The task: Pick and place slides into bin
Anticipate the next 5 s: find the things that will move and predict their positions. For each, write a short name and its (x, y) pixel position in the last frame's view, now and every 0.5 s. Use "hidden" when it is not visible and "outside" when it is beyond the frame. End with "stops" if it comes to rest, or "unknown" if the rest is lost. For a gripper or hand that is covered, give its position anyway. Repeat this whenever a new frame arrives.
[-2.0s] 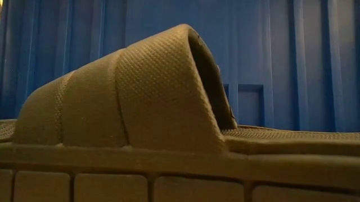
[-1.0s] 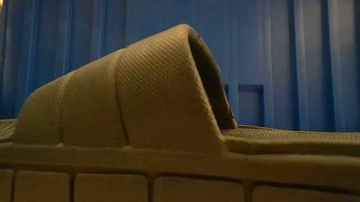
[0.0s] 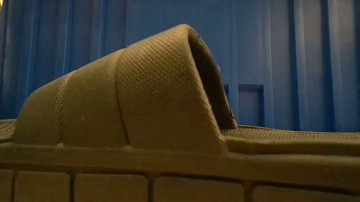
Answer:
dark slide sandal: hidden hidden hidden (3, 34) (3, 39) (2, 52) stops

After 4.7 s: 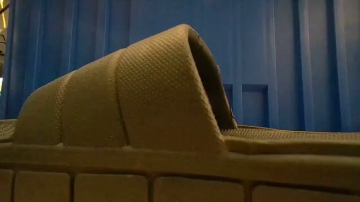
dark slide sandal: (2, 53) (2, 55) (9, 35) (9, 34) (9, 20) hidden hidden hidden hidden hidden hidden

